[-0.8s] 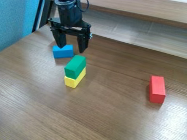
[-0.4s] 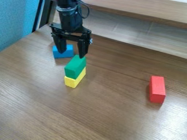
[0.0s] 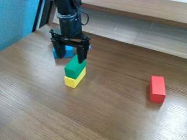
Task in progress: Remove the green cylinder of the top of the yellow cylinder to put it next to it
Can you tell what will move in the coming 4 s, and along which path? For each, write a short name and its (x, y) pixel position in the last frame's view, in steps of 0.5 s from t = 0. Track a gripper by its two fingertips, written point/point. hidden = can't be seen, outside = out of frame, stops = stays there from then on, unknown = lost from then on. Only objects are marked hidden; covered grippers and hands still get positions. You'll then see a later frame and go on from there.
green block: (75, 67) (80, 67) (84, 67) (90, 69) (102, 80) (112, 89) stops
yellow block: (75, 76) (76, 76) (78, 76) stops
black robot gripper: (60, 58)/(80, 63) (67, 63)/(85, 68) (74, 68)/(89, 73) (81, 74)/(95, 80) (93, 85)/(106, 91) (102, 93)/(116, 100) (100, 92)/(119, 101) (93, 83)/(113, 91) (88, 66)/(108, 72)

